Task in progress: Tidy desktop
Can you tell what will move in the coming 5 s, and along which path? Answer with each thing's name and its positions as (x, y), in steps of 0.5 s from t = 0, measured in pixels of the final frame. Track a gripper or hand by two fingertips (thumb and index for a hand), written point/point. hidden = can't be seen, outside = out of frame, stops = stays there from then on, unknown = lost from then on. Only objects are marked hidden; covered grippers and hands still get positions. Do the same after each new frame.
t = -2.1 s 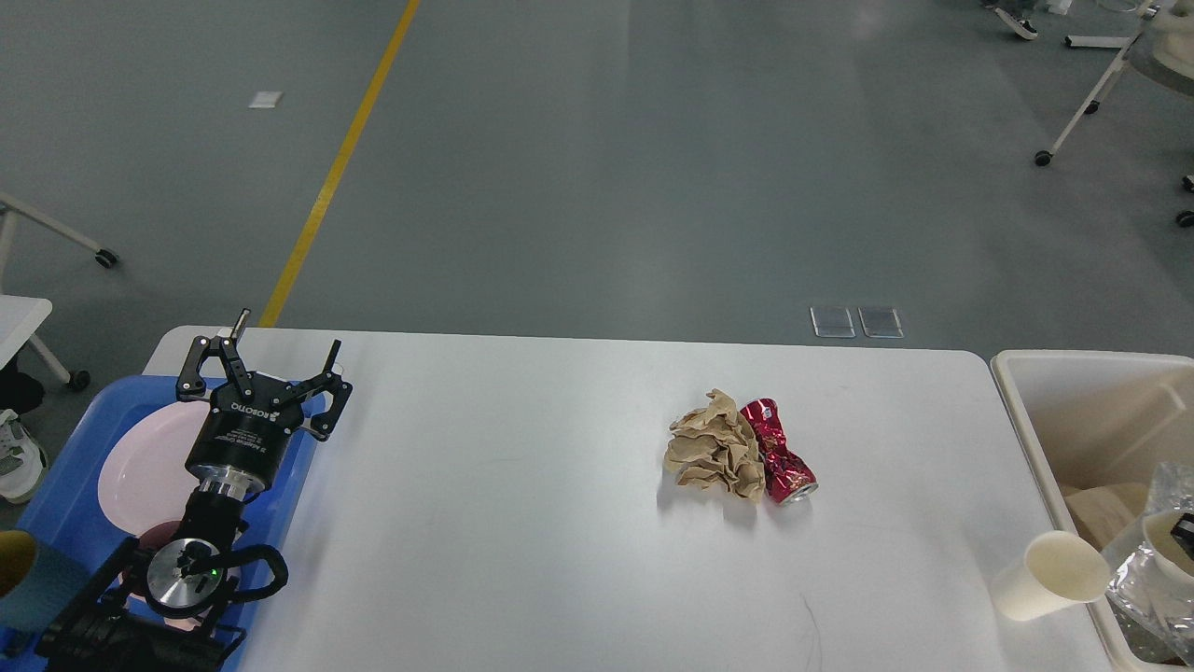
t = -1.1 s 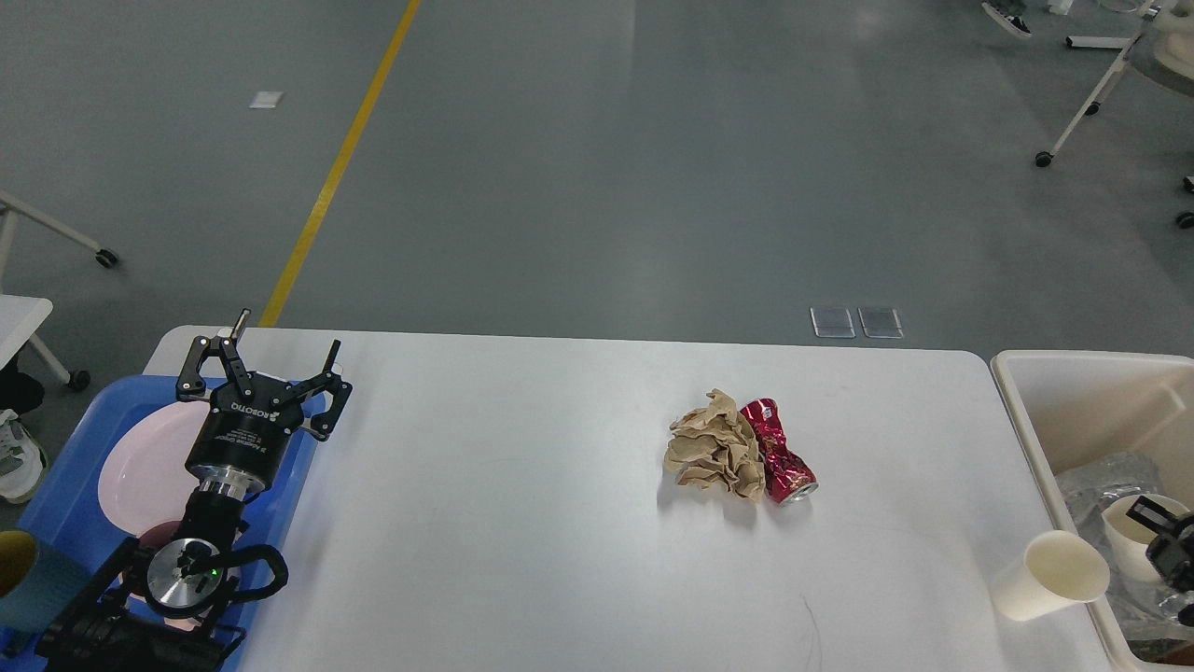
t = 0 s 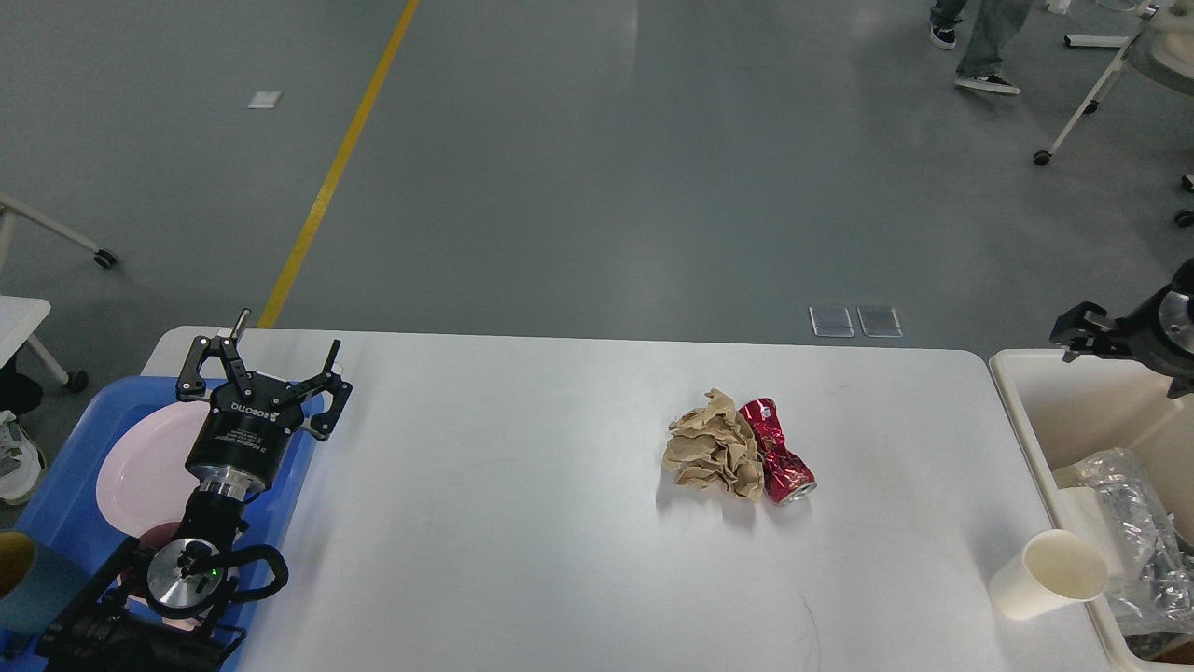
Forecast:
white paper cup: (1050, 575) (1050, 575) (1050, 575) (1050, 575) (1050, 575) (1050, 575) (1050, 575) (1050, 576) (1037, 565) (1013, 476) (1034, 389)
robot's right gripper: (1067, 353)/(1162, 385) (913, 343)/(1027, 353) (909, 387)/(1031, 392) (930, 415)/(1044, 433) (1034, 492)/(1140, 540) (1062, 553)/(1157, 607) (1058, 573)/(1127, 622) (1070, 599)/(1070, 599) (1052, 595)/(1052, 595) (1037, 477)/(1037, 477) (1048, 399)/(1048, 399)

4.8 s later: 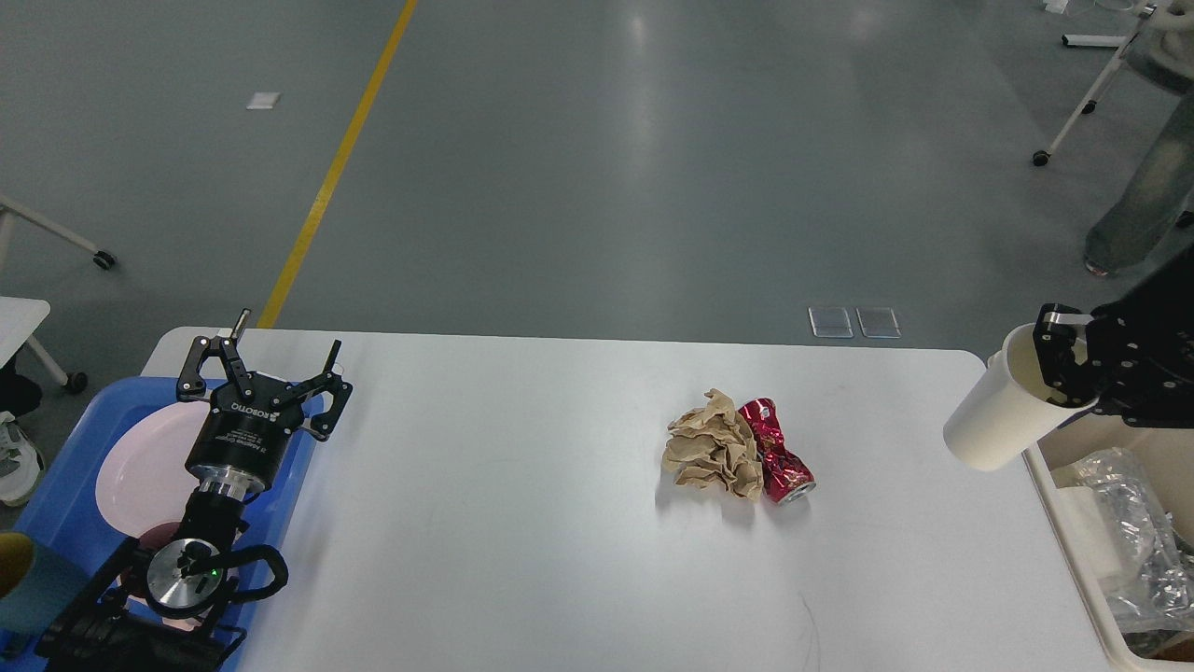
white paper cup: (1015, 398) (1065, 375) (1171, 484) (1157, 537) (1138, 564) (1138, 568) (1137, 580) (1142, 599) stops
robot's right gripper: (1042, 413)/(1042, 413) (1092, 391)/(1092, 391) outside outside (1164, 571)/(1164, 571) (1147, 545)/outside (1185, 536)/outside (1177, 363)/outside (903, 334)/(1001, 335) (897, 348)/(1007, 360) (838, 348)/(936, 362)

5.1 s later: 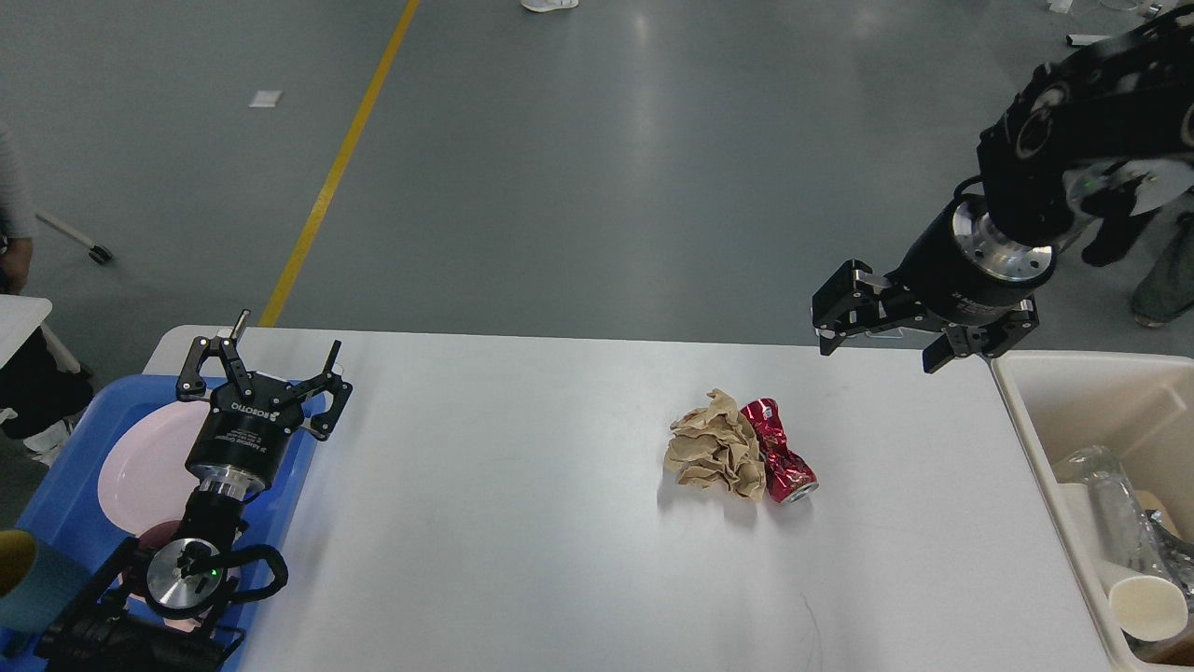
crumpled brown paper: (714, 450) (714, 450) (714, 450) (713, 466) (714, 481) (781, 459) (919, 417) (1024, 390) (1155, 412) (1169, 497) (1151, 546)
bystander's hand: (26, 274)/(15, 293) (78, 271)/(67, 288) (78, 282)/(84, 297) outside outside outside outside outside outside outside outside
robot's right gripper: (818, 348)/(911, 363) (707, 389)/(777, 401) (683, 425)/(747, 442) (707, 457)/(707, 457) (714, 484)/(714, 484) (775, 447)/(775, 447) (967, 370)/(967, 370) (996, 373)/(996, 373) outside (1192, 490)/(1192, 490) (1166, 566)/(1166, 566)

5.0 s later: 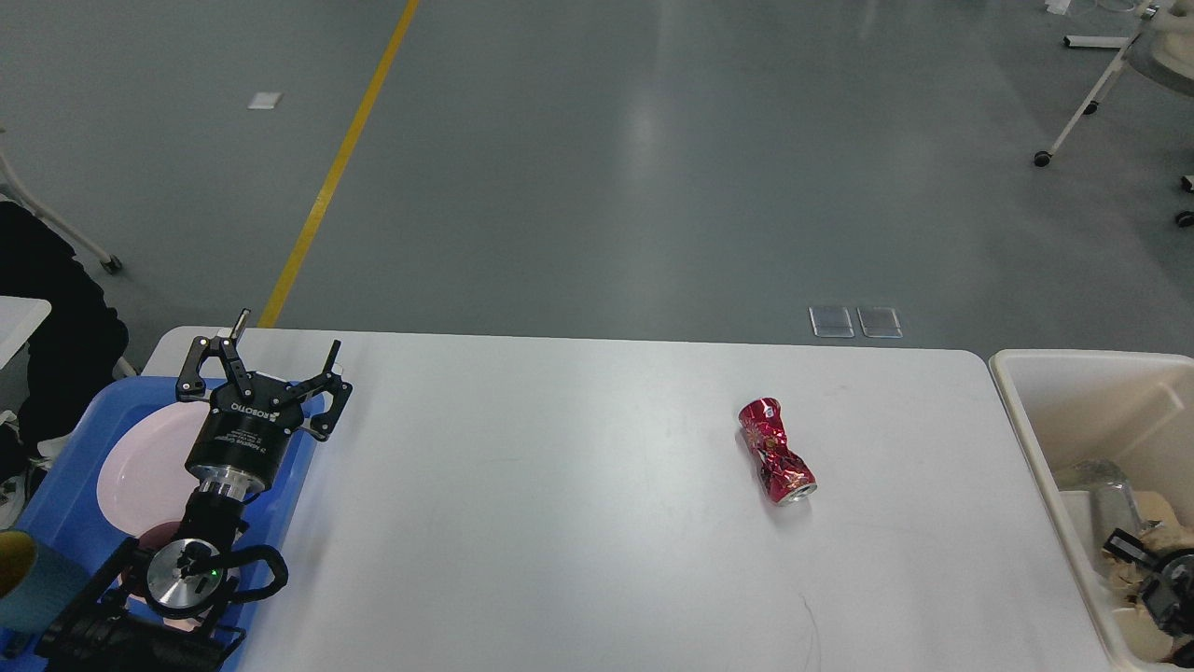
crinkled silver foil wrapper: (1123, 536) (1118, 536) (1121, 539) (1133, 549) (1137, 551) stops
crumpled brown paper: (1151, 547) (1145, 537) (1139, 534) (1131, 534) (1133, 535) (1123, 525) stops
robot's right gripper: (1165, 566)/(1165, 566) (1119, 521)/outside (1114, 510)/outside (1096, 411)/(1180, 451) (935, 349)/(1030, 364) (889, 386)/(998, 390) (855, 366)/(959, 367) (863, 375)/(967, 378) (842, 370)/(945, 368) (840, 368)/(943, 366) (816, 366)/(911, 367)

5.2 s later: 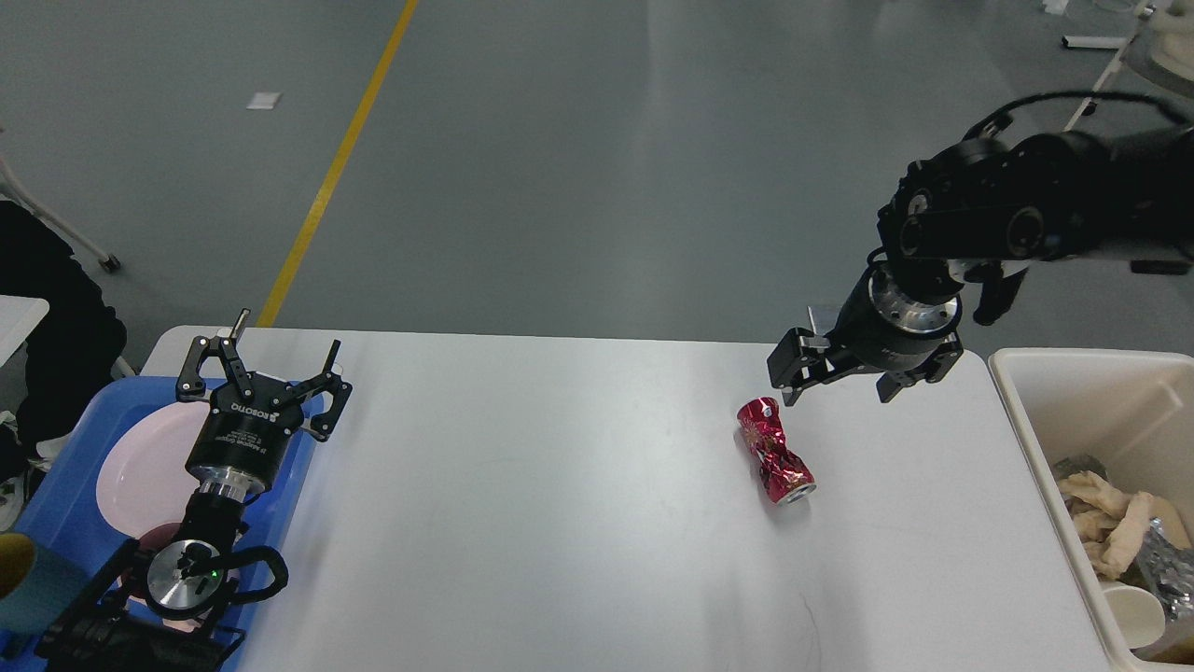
crushed red can: (776, 452) (777, 452) (773, 452) (771, 452) (777, 456) (816, 437) (896, 399) (953, 396) hidden hidden (1190, 508)
robot's right gripper: (781, 403)/(866, 399) (763, 450)/(832, 445) (750, 453)/(816, 451) (753, 471)/(808, 470) (779, 470)/(779, 470) (800, 458)/(800, 458) (881, 392)/(881, 392) (929, 384)/(929, 384) (1056, 362)/(1056, 362) outside outside

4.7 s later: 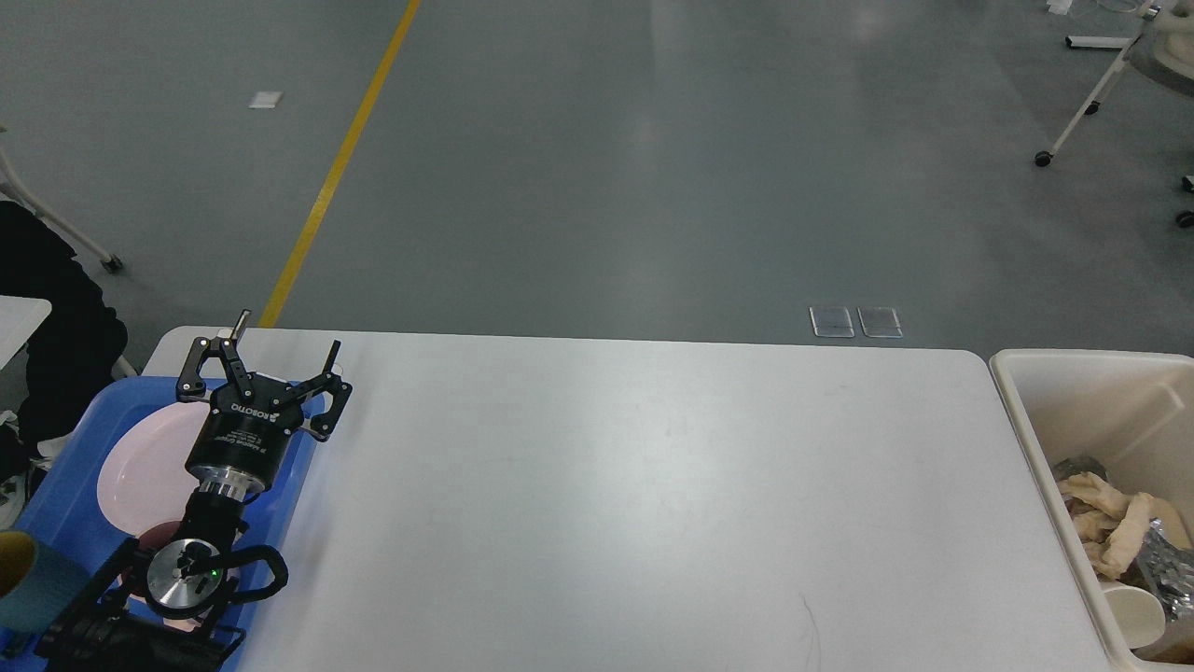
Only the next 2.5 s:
crushed red can: hidden (1190, 508) (1168, 569) (1161, 586) stops
bystander's hand: outside outside (82, 291)/(69, 306) (102, 313)/(93, 335) (45, 159)/(34, 180) (153, 82)/(164, 99)
robot's right gripper: outside outside outside (1122, 547)/outside (1184, 489)/outside (1188, 278)/(1157, 352)

